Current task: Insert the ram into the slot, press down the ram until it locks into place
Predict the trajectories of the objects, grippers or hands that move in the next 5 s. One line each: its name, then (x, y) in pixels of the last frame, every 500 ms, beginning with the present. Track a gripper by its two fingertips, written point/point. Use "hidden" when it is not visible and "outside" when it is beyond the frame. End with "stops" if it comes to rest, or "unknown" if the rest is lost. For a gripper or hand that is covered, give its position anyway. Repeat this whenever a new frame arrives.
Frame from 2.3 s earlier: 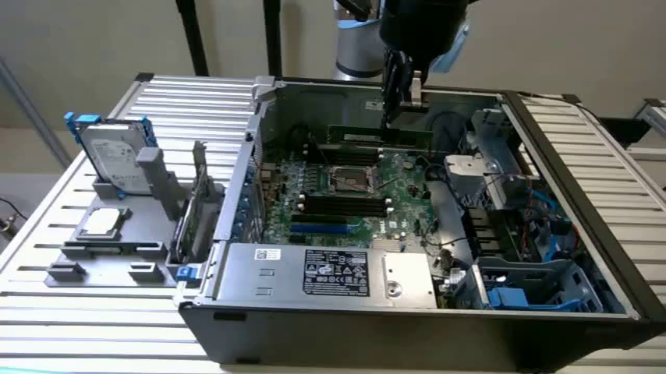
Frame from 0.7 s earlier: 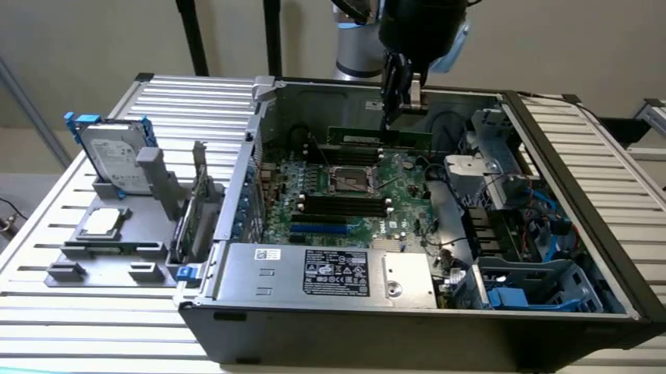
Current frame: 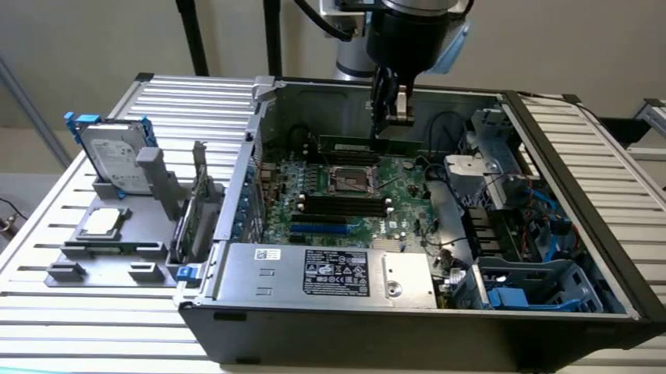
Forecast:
green RAM stick: (369, 146) (364, 151) (360, 155) (357, 160) (356, 165) (355, 169) (354, 172) (353, 176) (352, 180) (351, 183) (350, 187)
gripper: (375, 144)/(376, 146) (368, 149)/(369, 151) (365, 154)/(365, 156) (363, 159)/(363, 161) (361, 164)/(361, 165) (360, 168)/(360, 169) (359, 171)/(359, 173) (358, 174)/(358, 176) (357, 178)/(357, 180) (356, 183)/(356, 184) (355, 187)/(355, 188)

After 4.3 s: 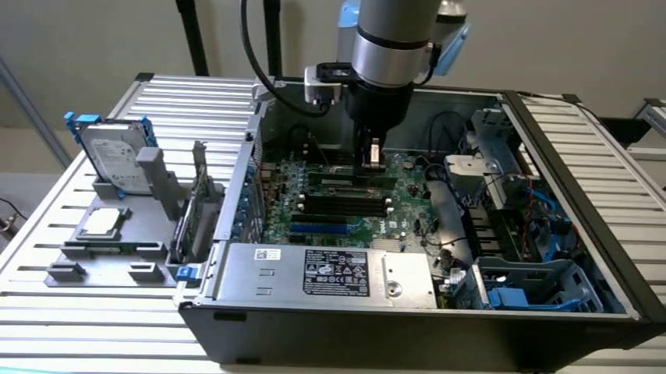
green RAM stick: (352, 182) (350, 186) (349, 190) (348, 195) (348, 198) stops
gripper: (356, 181)/(357, 182) (355, 185)/(355, 187) (354, 189)/(354, 191) (353, 193)/(353, 195) (352, 197)/(352, 199) stops

